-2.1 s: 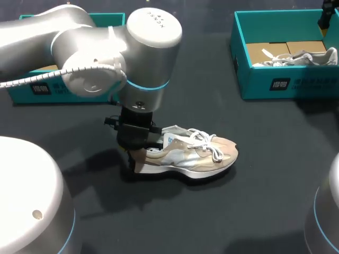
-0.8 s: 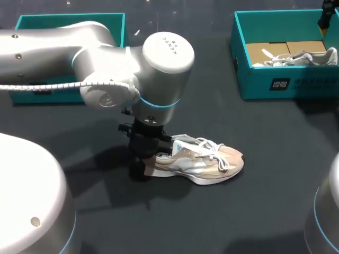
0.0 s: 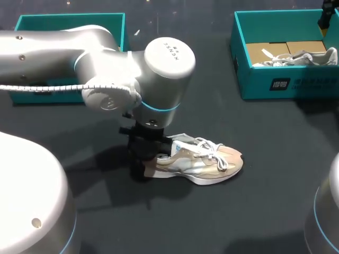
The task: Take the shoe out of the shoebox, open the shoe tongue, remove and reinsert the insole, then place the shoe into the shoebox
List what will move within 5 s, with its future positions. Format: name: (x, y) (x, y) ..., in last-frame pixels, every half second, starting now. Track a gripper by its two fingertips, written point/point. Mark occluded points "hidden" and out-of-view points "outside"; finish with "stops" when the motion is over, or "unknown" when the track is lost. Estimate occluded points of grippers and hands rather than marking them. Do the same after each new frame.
robot's left gripper: (146, 156)/(134, 153) (158, 144)/(127, 145) (132, 122)/(99, 132) (121, 119)/(91, 134) (108, 124)/(84, 145) (107, 131)/(89, 153) (104, 134)/(88, 158) (109, 139)/(100, 162) (110, 136)/(101, 159) (118, 139)/(110, 162) (126, 141)/(119, 163)

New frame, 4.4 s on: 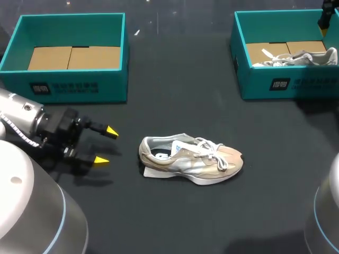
robot's left gripper: (116, 139)/(108, 162) (124, 140)/(117, 163) (132, 141)/(128, 164) (137, 142)/(136, 165) (144, 145)/(143, 168) (150, 146)/(149, 169) (156, 147)/(155, 170) (161, 148)/(160, 171) (163, 149)/(162, 170) stops

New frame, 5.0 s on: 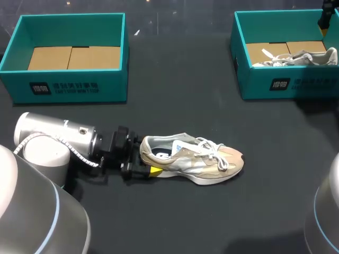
robot's right gripper: (324, 35)/outside (304, 43)/(336, 41) (283, 58)/(315, 59) (276, 62)/(308, 64) (265, 72)/(297, 74) (238, 82)/(271, 85) (226, 85)/(259, 87) (198, 106)/(231, 109) (183, 116)/(215, 117) (175, 131)/(206, 130) (170, 144)/(200, 141)

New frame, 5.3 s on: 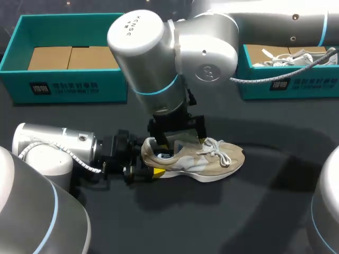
robot's right gripper: (169, 147)/(199, 143) (171, 151)/(198, 144) (176, 154)/(202, 145) (181, 152)/(207, 142) (187, 146)/(215, 138) (188, 145)/(205, 141) (194, 140)/(197, 140) (210, 135)/(211, 135) (219, 135)/(220, 135) (232, 141)/(233, 141) (234, 145)/(249, 143)

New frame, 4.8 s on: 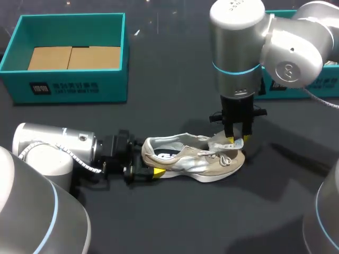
robot's right gripper: (233, 142)/(242, 141) (240, 142)/(255, 141) (223, 121)/(238, 116) (209, 109)/(213, 106) (200, 110)/(200, 110) (193, 118)/(193, 118) (179, 134)/(179, 134) (174, 136)/(174, 136) (169, 144)/(169, 144) (170, 147)/(170, 147) (173, 153)/(173, 153)

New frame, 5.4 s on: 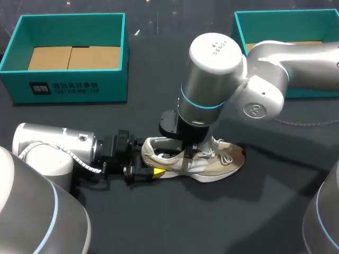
black insole with white logo: (193, 160) (193, 161) (193, 161) (193, 160) (194, 157) (193, 154) (182, 151) (173, 149) stops
robot's right gripper: (184, 156)/(184, 155) (189, 162)/(190, 153) (187, 166)/(188, 159) (186, 166)/(186, 164) (190, 159)/(190, 157) (193, 151)/(192, 150) (176, 147)/(175, 146) (168, 147)/(167, 142) (166, 145)/(165, 136) stops

